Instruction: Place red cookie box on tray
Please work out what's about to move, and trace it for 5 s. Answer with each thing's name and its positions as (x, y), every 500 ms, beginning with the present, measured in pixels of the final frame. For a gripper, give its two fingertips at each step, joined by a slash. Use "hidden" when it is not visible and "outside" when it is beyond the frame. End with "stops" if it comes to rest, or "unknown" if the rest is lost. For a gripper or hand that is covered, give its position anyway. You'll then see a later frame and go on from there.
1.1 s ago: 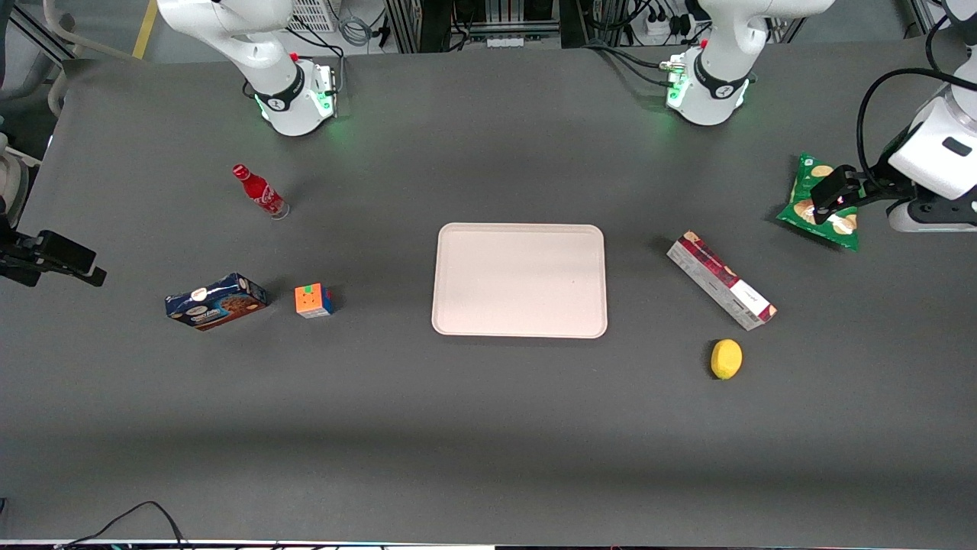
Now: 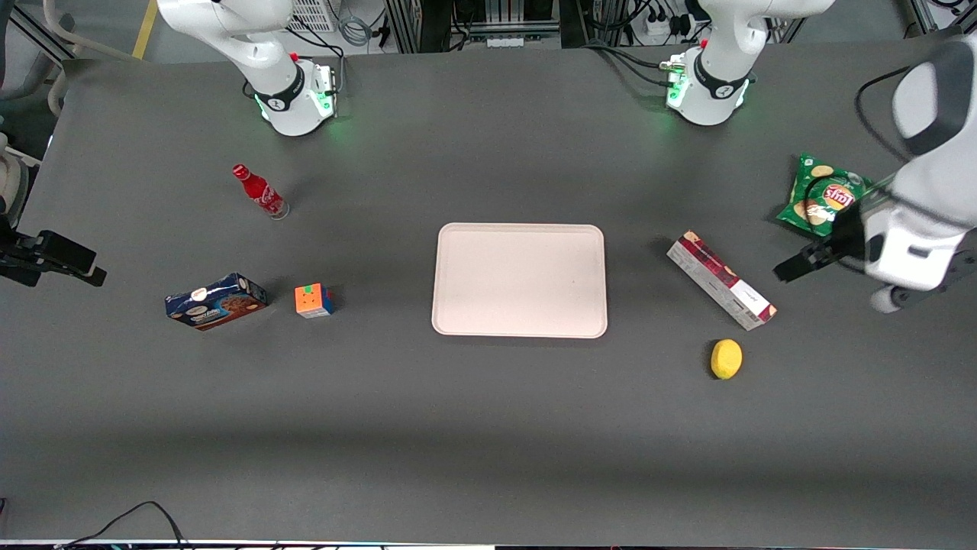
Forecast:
red cookie box: (721, 281) (721, 281) (721, 281) (721, 281) (720, 281) (719, 281) (724, 278) (729, 278) (671, 273) (613, 268) (582, 269)
gripper: (778, 275)/(822, 250) (750, 297)/(785, 269) (730, 296)/(759, 268) (723, 299)/(750, 272) (718, 302)/(740, 281) (720, 295)/(731, 285) (725, 291)/(732, 287) (731, 290)/(741, 289) (681, 263)/(692, 264) (596, 266)/(606, 267) (575, 280)/(583, 280)

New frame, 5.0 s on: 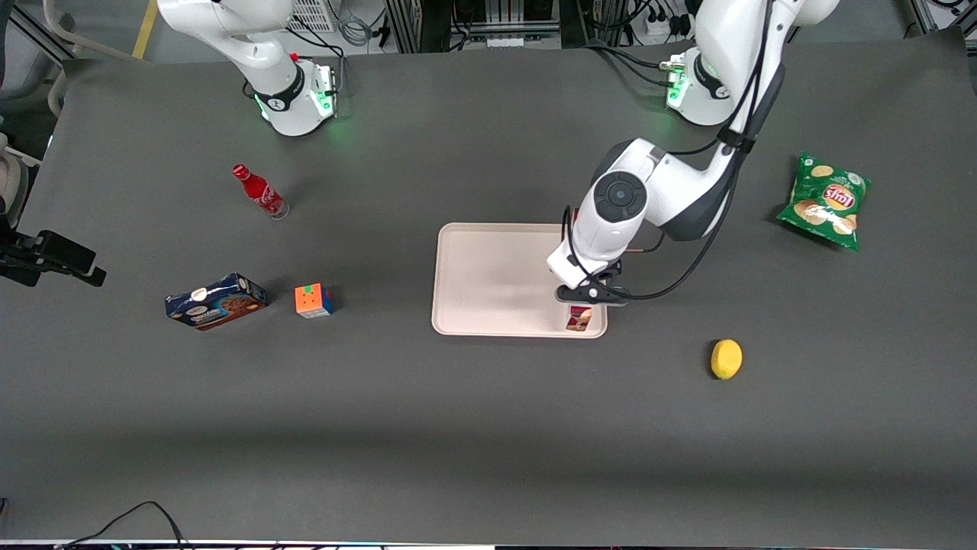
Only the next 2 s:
gripper: (575, 280)/(583, 280) (575, 289)/(583, 289) (573, 292)/(588, 291) (567, 294)/(595, 293) (614, 311)/(663, 308)

